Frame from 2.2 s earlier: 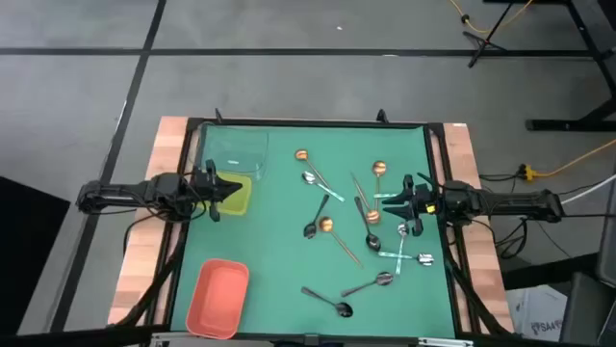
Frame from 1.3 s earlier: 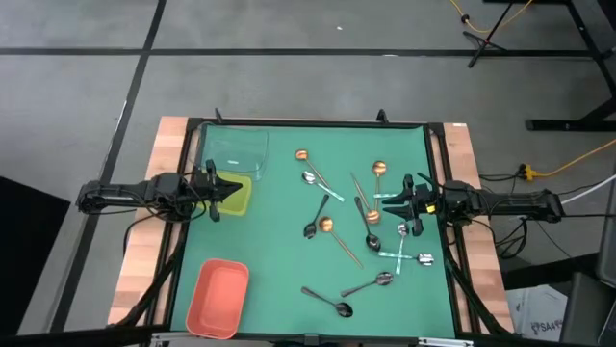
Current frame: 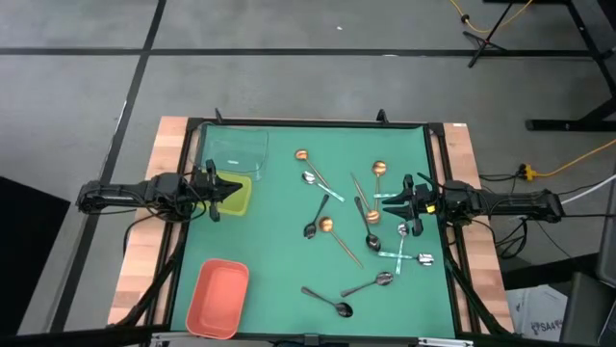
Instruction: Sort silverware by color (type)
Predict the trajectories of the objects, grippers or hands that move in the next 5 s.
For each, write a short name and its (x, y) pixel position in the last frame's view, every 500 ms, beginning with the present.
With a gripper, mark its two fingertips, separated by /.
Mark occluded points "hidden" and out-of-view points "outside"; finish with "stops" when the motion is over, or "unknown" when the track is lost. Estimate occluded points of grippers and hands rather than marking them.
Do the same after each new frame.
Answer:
robot's right gripper: (383, 210)/(382, 205) (383, 210)/(382, 205) (383, 210)/(382, 205) (382, 209)/(382, 203) (384, 206)/(383, 195) (385, 204)/(384, 190) (388, 195)/(388, 180) (389, 189)/(393, 174) (384, 195)/(387, 180) (381, 200)/(384, 186) (381, 202)/(383, 187)

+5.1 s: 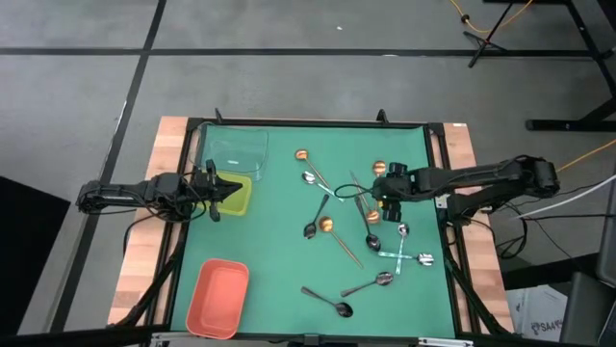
silver spoon with teal patterned handle: (398, 196) (398, 196) (398, 196) (398, 196) (398, 196) (399, 196) (400, 198) (400, 198) (398, 196) (385, 187) (361, 176)
robot's right gripper: (382, 200)/(384, 186) (384, 204)/(385, 190) (385, 206)/(386, 192) (385, 206)/(386, 192) (385, 205)/(386, 192) (385, 203)/(385, 196) (385, 199)/(385, 198) (385, 198)/(385, 198) (387, 198)/(387, 198) (371, 185)/(371, 185) (346, 175)/(346, 175)

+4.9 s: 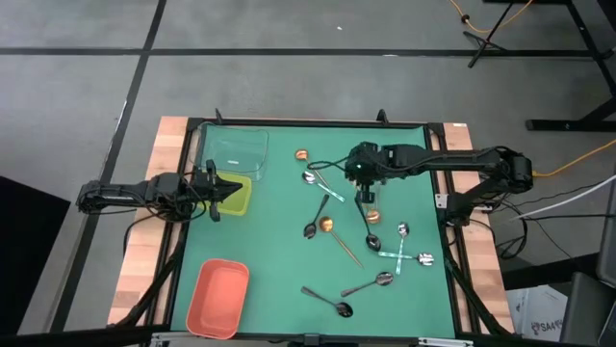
silver spoon with teal patterned handle: (365, 177) (345, 172) (328, 166) (316, 158) (309, 150) (305, 143) (306, 135) stops
robot's left gripper: (242, 186)/(242, 186) (242, 186)/(242, 186) (242, 186)/(242, 186) (242, 186)/(242, 186) (242, 186)/(242, 186) (242, 186)/(242, 186) (241, 182)/(241, 183) (231, 171)/(231, 172) (230, 164)/(230, 171) (233, 152)/(234, 162) (254, 145)/(256, 155)
robot's right gripper: (352, 176)/(352, 176) (334, 170)/(334, 170) (320, 165)/(320, 164) (311, 153)/(311, 153) (304, 147)/(304, 147) (306, 138)/(306, 138) (311, 129)/(311, 129) stops

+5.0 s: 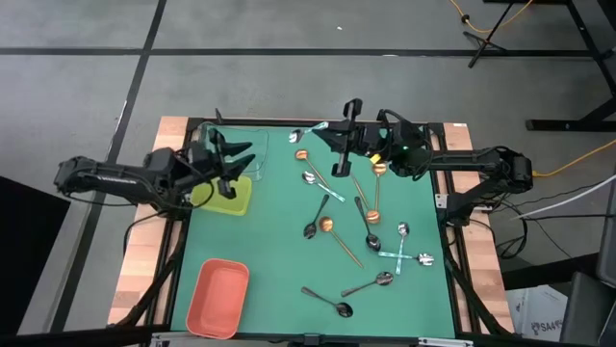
silver spoon with teal patterned handle: (307, 132) (305, 137) (303, 144) (303, 148) (303, 153) (303, 156) (303, 157) (303, 157) (293, 149) (273, 139) (251, 134)
robot's left gripper: (254, 145)/(256, 155) (279, 142)/(283, 153) (296, 139)/(299, 149) (304, 149)/(306, 160) (305, 154)/(307, 162) (306, 158)/(306, 158) (306, 157)/(306, 158) (305, 156)/(306, 157) (300, 148)/(300, 149) (274, 135)/(274, 135) (251, 135)/(251, 136)
robot's right gripper: (315, 126)/(315, 125) (310, 131)/(310, 130) (306, 138)/(306, 138) (304, 155)/(304, 154) (304, 155)/(304, 155) (304, 155)/(304, 155) (304, 156)/(304, 154) (307, 152)/(307, 144) (333, 145)/(335, 137) (337, 158)/(338, 151) (336, 160)/(337, 152)

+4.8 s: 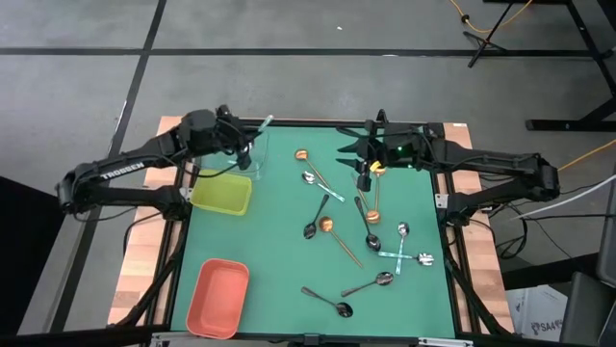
silver spoon with teal patterned handle: (257, 133) (242, 135) (232, 139) (233, 150) (234, 158) stops
robot's left gripper: (260, 131)/(260, 132) (238, 134)/(238, 135) (234, 137)/(235, 138) (239, 149)/(239, 149) (239, 157)/(239, 158) (239, 157)/(239, 159) (239, 156)/(239, 160) (239, 157)/(239, 160) (238, 152)/(238, 155) (243, 145)/(244, 147) (264, 154)/(265, 157)
robot's right gripper: (337, 160)/(338, 152) (336, 160)/(337, 153) (336, 160)/(337, 153) (336, 160)/(337, 153) (336, 161)/(337, 153) (336, 161)/(337, 153) (337, 162)/(338, 155) (342, 167)/(343, 160) (342, 167)/(343, 160) (342, 167)/(343, 160) (338, 177)/(338, 170)

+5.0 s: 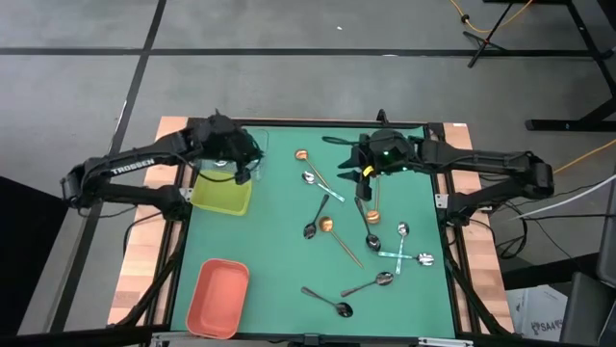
silver spoon with teal patterned handle: (321, 186) (321, 186) (321, 186) (321, 186) (321, 186) (321, 187) (320, 191) (319, 189) (314, 184) (300, 175) (292, 170)
robot's left gripper: (264, 154)/(265, 157) (279, 166)/(279, 169) stops
robot's right gripper: (338, 177)/(338, 170) (330, 188)/(331, 181) (330, 193)/(331, 187) (332, 197)/(333, 191) (332, 200)/(334, 194) (333, 199)/(334, 195) (334, 197)/(334, 197) (333, 194)/(333, 194) (330, 190)/(330, 190) (315, 178)/(315, 178) (307, 178)/(307, 177)

